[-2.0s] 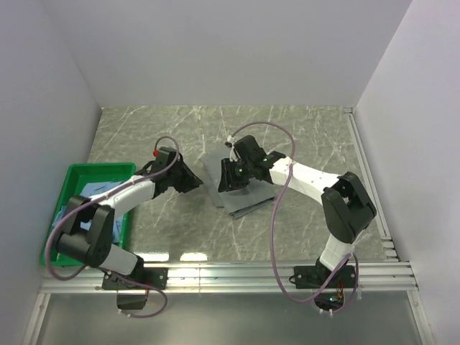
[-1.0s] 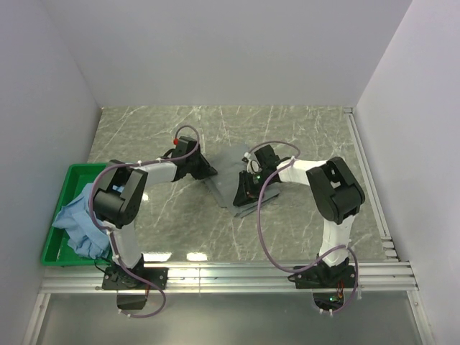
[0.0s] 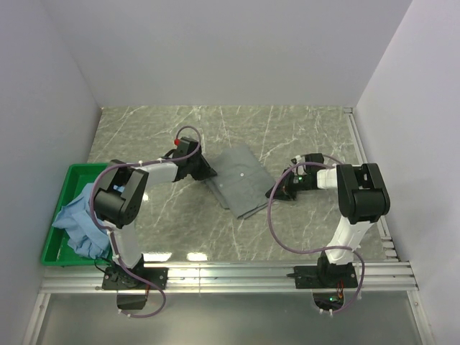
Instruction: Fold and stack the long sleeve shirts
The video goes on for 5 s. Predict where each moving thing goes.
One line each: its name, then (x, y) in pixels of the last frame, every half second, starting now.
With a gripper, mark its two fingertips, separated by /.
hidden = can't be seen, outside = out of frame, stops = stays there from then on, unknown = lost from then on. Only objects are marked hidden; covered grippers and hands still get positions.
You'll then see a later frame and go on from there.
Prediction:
robot's left gripper: (214, 174)/(215, 173) (213, 170)/(214, 169) (219, 165)/(221, 164) (233, 192)/(234, 191) (233, 192)/(234, 191) (232, 192)/(233, 192) (231, 192)/(233, 191) (227, 180)/(231, 177) (222, 159)/(224, 158) (209, 161)/(218, 157) (212, 188)/(225, 184)
robot's right gripper: (267, 194)/(268, 195) (264, 188)/(266, 189) (240, 155)/(243, 158) (242, 169)/(245, 172) (234, 145)/(236, 148) (234, 154)/(236, 157) (246, 145)/(248, 149) (253, 146)/(255, 149) (257, 186)/(260, 189) (269, 186)/(273, 188) (272, 195)/(278, 197)

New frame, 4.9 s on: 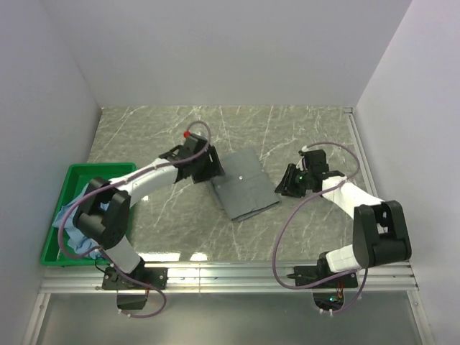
grey long sleeve shirt: (243, 184) (228, 182) (219, 185) (220, 186) (220, 185) (219, 180) (216, 179) (211, 179) (206, 180) stops
robot's left gripper: (209, 178)/(224, 173) (210, 175)/(220, 172) (186, 158)/(202, 152) (178, 202)/(192, 190) (190, 196)/(191, 195) (190, 177)/(192, 177) (178, 169)/(188, 164) (183, 174)/(187, 171) (176, 179)/(182, 173) (169, 170)/(190, 162) (221, 180)/(241, 188)
robot's right gripper: (275, 191)/(281, 193) (249, 206)/(249, 206) (209, 198)/(216, 198) (250, 173)/(258, 174) (256, 174)/(263, 176) (257, 184)/(265, 186) (254, 174)/(260, 176) (247, 165)/(253, 167) (249, 177)/(255, 179) (265, 161)/(280, 165) (286, 162)/(306, 171)

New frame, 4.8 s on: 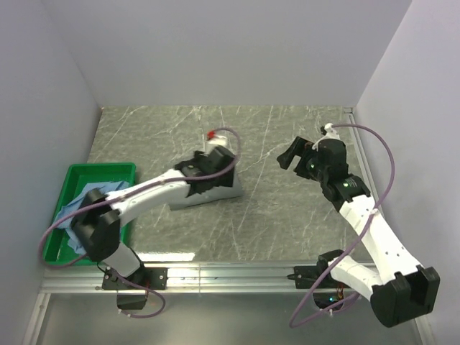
grey long sleeve shirt: (203, 180) (203, 180) (201, 179) (199, 179) (202, 181) (204, 183) (207, 188) (226, 179) (275, 147) (302, 136) (290, 159)
robot's left gripper: (205, 174)/(227, 177) (228, 189)/(242, 200) (232, 191)/(235, 193) (227, 192)/(227, 192) (228, 195)/(228, 195) (231, 194)/(231, 194) (231, 196)/(239, 198) (201, 161)/(220, 161) (165, 158)/(184, 154) (162, 157)/(181, 154) (161, 157)/(180, 154)
robot's right gripper: (279, 157)/(299, 165) (297, 168)/(317, 179) (288, 175)/(306, 185) (269, 179)/(282, 193) (233, 174)/(244, 187) (217, 175)/(226, 185) (219, 187)/(220, 187) (234, 177)/(234, 177) (284, 144)/(284, 144) (328, 120)/(328, 120) (279, 164)/(279, 164)

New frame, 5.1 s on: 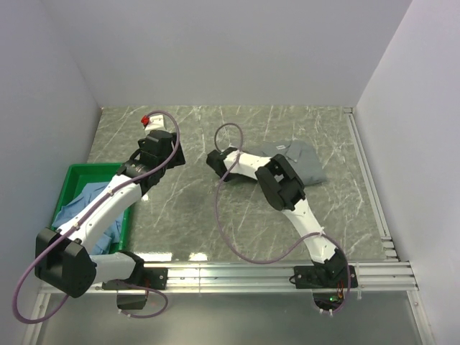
grey long sleeve shirt: (287, 165) (277, 170) (273, 170) (268, 172) (265, 174) (264, 175) (263, 176) (261, 175) (259, 172) stops
robot's left gripper: (160, 157)/(179, 154) (159, 158)/(178, 154) (158, 159)/(177, 153) (173, 164)/(190, 158) (210, 165)/(225, 160) (222, 171)/(230, 168) (227, 168)/(227, 168) (225, 167)/(225, 167) (221, 166)/(221, 166) (220, 167)/(220, 167) (200, 174)/(213, 167)
robot's right gripper: (269, 166)/(269, 165) (248, 180)/(253, 171) (231, 171)/(240, 167) (250, 195)/(255, 195) (241, 196)/(244, 195) (239, 197)/(243, 196) (241, 188)/(247, 188) (266, 191)/(268, 194) (277, 168)/(278, 171) (280, 157)/(281, 160) (290, 136)/(295, 142)

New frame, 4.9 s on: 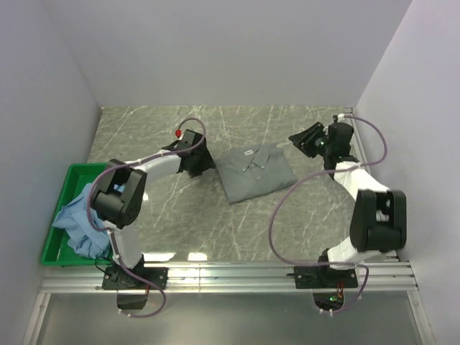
grey long sleeve shirt: (256, 172) (256, 172) (256, 172) (221, 161) (202, 152) (198, 150) (198, 146) (187, 137) (151, 127) (128, 121) (128, 121)
robot's left gripper: (202, 173)/(214, 167) (217, 196)/(229, 191) (226, 191)/(230, 188) (195, 164)/(195, 164) (153, 160)/(166, 152) (181, 172)/(190, 159) (189, 170)/(192, 162) (178, 153)/(178, 153) (140, 139)/(140, 139) (126, 139)/(126, 136) (119, 147)/(124, 128)
robot's right gripper: (290, 138)/(293, 143) (285, 156)/(298, 162) (287, 165)/(300, 171) (287, 167)/(299, 172) (284, 168)/(297, 173) (280, 169)/(293, 173) (280, 170)/(293, 173) (281, 172)/(294, 175) (281, 169)/(295, 173) (283, 169)/(297, 172) (292, 162)/(310, 166)

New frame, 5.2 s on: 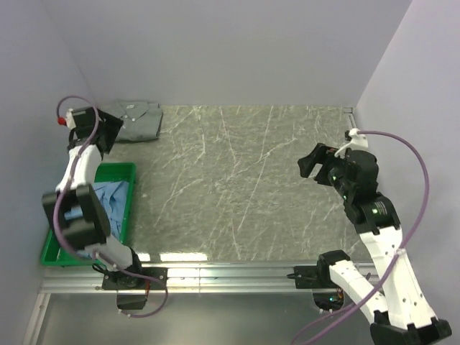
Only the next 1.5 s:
robot's left gripper: (113, 141)/(122, 123) (86, 137)/(114, 124) (79, 196)/(104, 182) (91, 199)/(112, 183)
robot's right gripper: (300, 160)/(321, 165) (325, 164)/(351, 174) (325, 177)/(350, 185) (328, 179)/(353, 187)

